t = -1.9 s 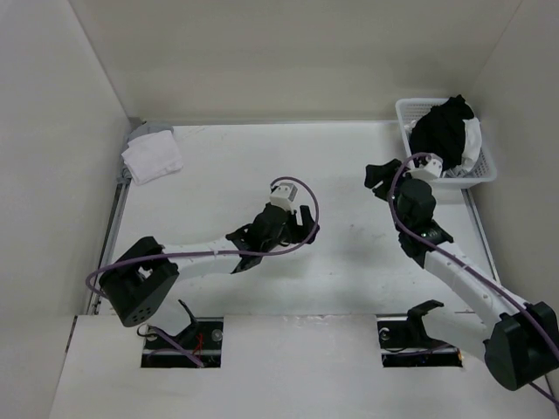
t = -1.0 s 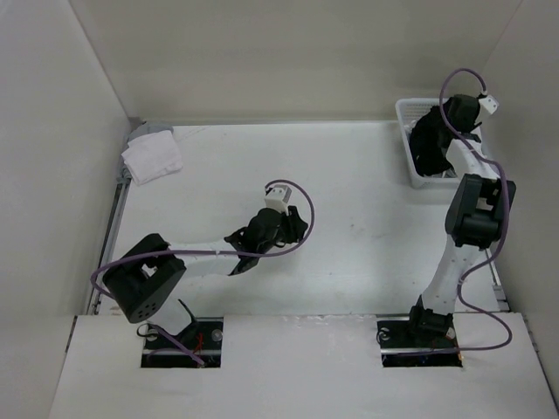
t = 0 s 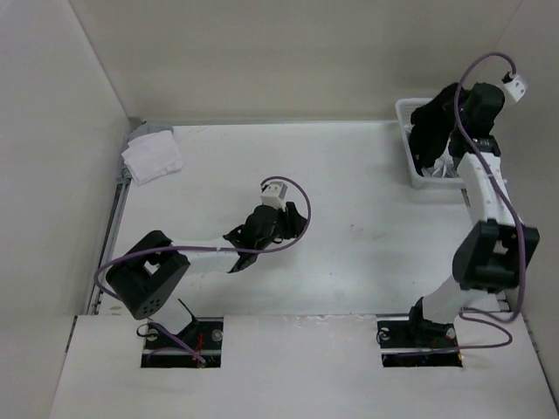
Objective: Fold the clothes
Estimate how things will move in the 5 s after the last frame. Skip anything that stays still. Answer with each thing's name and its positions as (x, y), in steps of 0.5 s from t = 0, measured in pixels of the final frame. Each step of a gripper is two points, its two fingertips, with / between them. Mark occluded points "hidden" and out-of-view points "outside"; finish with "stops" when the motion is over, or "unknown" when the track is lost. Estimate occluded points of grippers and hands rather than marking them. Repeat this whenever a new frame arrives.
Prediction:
black tank top: (434, 125) (354, 192) (299, 240) (294, 248) (293, 247) (293, 247) (293, 244) (295, 230) (297, 215) (299, 201) (298, 202)
robot's left gripper: (294, 218)/(306, 219) (261, 202)/(273, 200) (243, 203)/(257, 197) (277, 222)/(289, 221) (295, 216)/(307, 214) (296, 216)/(307, 213) (302, 209)/(307, 207) (287, 159)/(289, 158) (228, 51)/(231, 49) (231, 235)/(242, 231) (214, 243)/(226, 236)
robot's right gripper: (456, 97)/(456, 97) (402, 63)/(402, 63) (325, 201)/(335, 204) (329, 241)/(334, 242) (340, 262)/(349, 266) (339, 272)/(350, 277) (337, 274)/(342, 276) (352, 187)/(352, 187) (387, 67)/(387, 67) (344, 244)/(344, 244) (345, 239)/(353, 243)

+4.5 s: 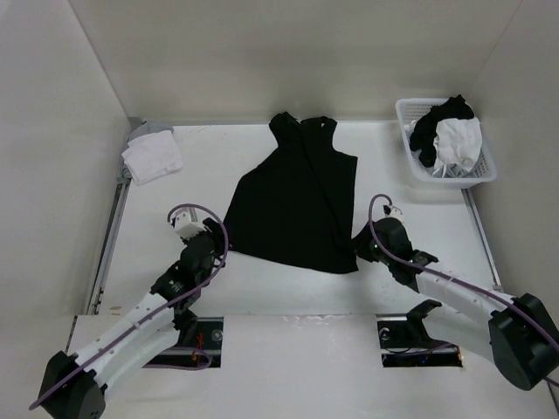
black tank top: (299, 201) (298, 202) (297, 202) (296, 203) (292, 205) (293, 205) (293, 199) (285, 227) (280, 225) (276, 222) (272, 219)
robot's left gripper: (218, 232)/(230, 226) (213, 243)/(224, 236) (213, 241)/(219, 237) (205, 223)/(207, 222) (201, 233)/(203, 232) (205, 232)/(207, 231) (205, 213)/(207, 212) (183, 235)/(185, 234) (188, 230)/(190, 229) (195, 168)/(197, 167) (59, 149)/(60, 149)
robot's right gripper: (347, 243)/(351, 244) (341, 247)/(350, 251) (343, 259)/(352, 264) (346, 265)/(356, 270) (344, 272)/(356, 276) (339, 276)/(343, 277) (353, 254)/(353, 254) (354, 291)/(354, 291) (361, 266)/(361, 266) (366, 186)/(366, 186) (460, 125)/(460, 125)

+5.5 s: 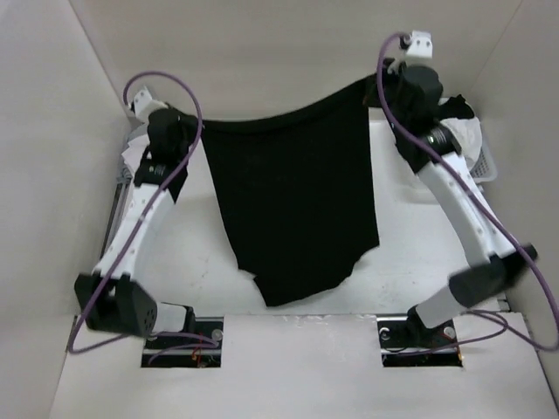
black tank top: (295, 192) (283, 93) (281, 119) (280, 203) (278, 212) (279, 183) (281, 176) (282, 173) stops
robot's left gripper: (193, 117)/(194, 115) (154, 34)/(156, 31) (183, 126)/(185, 125) (181, 224)/(183, 223) (194, 209)/(196, 207) (202, 132)/(204, 130) (207, 143)/(213, 136) (208, 204)/(215, 195) (216, 200)/(219, 196) (216, 203)/(217, 200) (214, 203)/(216, 200)
robot's right gripper: (367, 75)/(367, 75) outside (370, 137)/(370, 137) (352, 253)/(352, 253) (354, 229)/(354, 229) (357, 132)/(357, 132) (347, 126)/(356, 131) (346, 188)/(352, 191) (347, 195)/(355, 199) (348, 202)/(356, 207) (347, 203)/(351, 207)

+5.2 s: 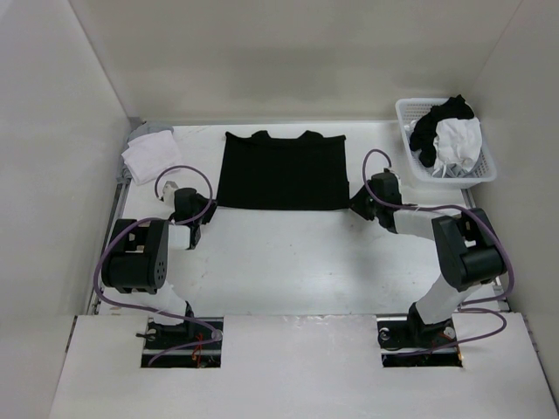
black tank top: (283, 171) (282, 179) (277, 224) (276, 250) (285, 223) (282, 212) (283, 218) (283, 221) (285, 222) (289, 222) (291, 221)
robot's left gripper: (214, 203)/(216, 200) (212, 197)/(213, 196) (156, 168)/(157, 167) (188, 192)/(189, 190) (206, 170)/(207, 168) (204, 194)/(205, 192) (199, 218)/(201, 217) (195, 240)/(199, 233) (227, 222)/(232, 218) (229, 207)/(234, 204) (227, 205)/(231, 201)
robot's right gripper: (347, 203)/(352, 207) (349, 202)/(349, 202) (395, 191)/(395, 191) (366, 193)/(366, 193) (350, 158)/(350, 158) (357, 190)/(357, 190) (362, 219)/(362, 219) (353, 227)/(362, 233) (343, 218)/(350, 223) (350, 218)/(350, 218) (324, 196)/(324, 196)

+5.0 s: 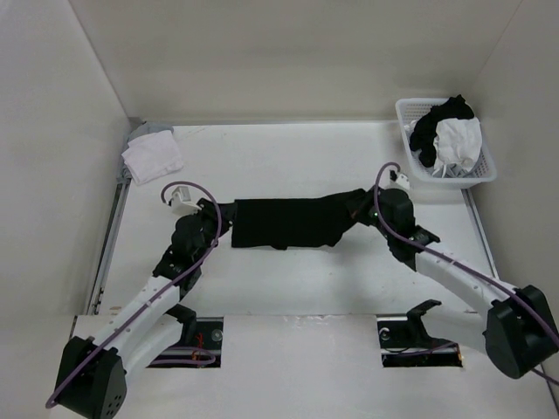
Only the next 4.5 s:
black tank top: (293, 221) (272, 222) (265, 223) stops
robot's left gripper: (230, 207)/(235, 203) (216, 200)/(220, 196) (205, 203)/(209, 198) (238, 215)/(250, 208) (192, 220)/(207, 207) (187, 230)/(202, 214) (190, 226)/(205, 210) (192, 223)/(207, 207) (205, 221)/(222, 207) (208, 220)/(225, 207)
robot's right gripper: (347, 202)/(347, 202) (271, 206)/(271, 206) (242, 227)/(252, 225) (314, 231)/(319, 231) (325, 204)/(346, 209) (331, 206)/(355, 214) (331, 202)/(355, 210) (332, 201)/(356, 209) (330, 200)/(354, 208) (328, 201)/(352, 208)

